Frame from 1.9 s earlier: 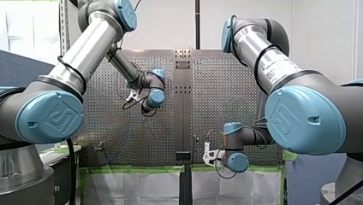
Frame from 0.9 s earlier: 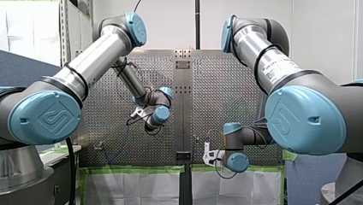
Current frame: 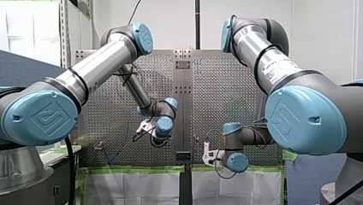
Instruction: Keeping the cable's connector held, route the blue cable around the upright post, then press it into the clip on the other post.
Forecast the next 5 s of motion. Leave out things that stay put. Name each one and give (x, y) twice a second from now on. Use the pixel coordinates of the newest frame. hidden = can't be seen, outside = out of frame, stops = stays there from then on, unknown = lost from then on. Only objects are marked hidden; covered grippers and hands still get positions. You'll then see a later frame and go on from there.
thin blue cable: (129, 133) (133, 134) (135, 135) (137, 135) (138, 135) (140, 135) stops
robot's left gripper: (160, 140) (167, 154) (174, 156) (177, 158) (184, 157) (186, 157) (189, 155) (188, 154) (186, 153) (184, 153) (181, 155)
robot's right gripper: (220, 156) (219, 156) (218, 155) (216, 154) (214, 153) (212, 148) (212, 149) (211, 149) (211, 149) (212, 149) (212, 141)

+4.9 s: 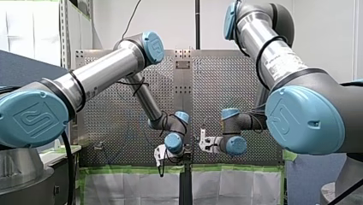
robot's left gripper: (181, 155) (183, 156) (185, 148) (186, 145) (184, 143) (183, 143) (186, 144) (188, 142) (187, 137) (192, 140) (193, 136)
robot's right gripper: (213, 144) (212, 138) (215, 147) (224, 147) (225, 144) (229, 142) (232, 149) stops

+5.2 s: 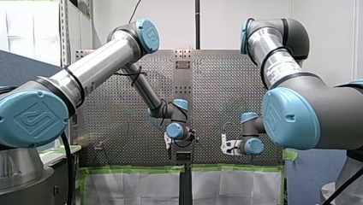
robot's left gripper: (193, 135) (192, 135) (191, 139) (192, 140) (191, 142) (188, 145) (189, 143) (189, 145) (190, 142) (190, 138) (192, 143)
robot's right gripper: (235, 148) (235, 149) (233, 149) (235, 155) (235, 154) (234, 151) (233, 150) (232, 148) (233, 147) (230, 143) (229, 143)

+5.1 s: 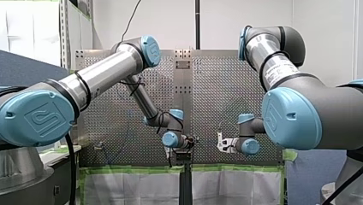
robot's left gripper: (193, 143) (191, 142) (190, 139) (188, 137) (187, 134) (185, 133) (184, 132) (183, 134) (184, 142) (189, 144) (195, 143)
robot's right gripper: (229, 143) (229, 149) (230, 145) (230, 140) (230, 138) stops

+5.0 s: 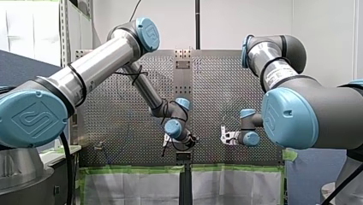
robot's left gripper: (195, 143) (196, 142) (196, 142) (196, 135) (197, 124) (191, 116) (179, 109) (170, 105) (165, 103) stops

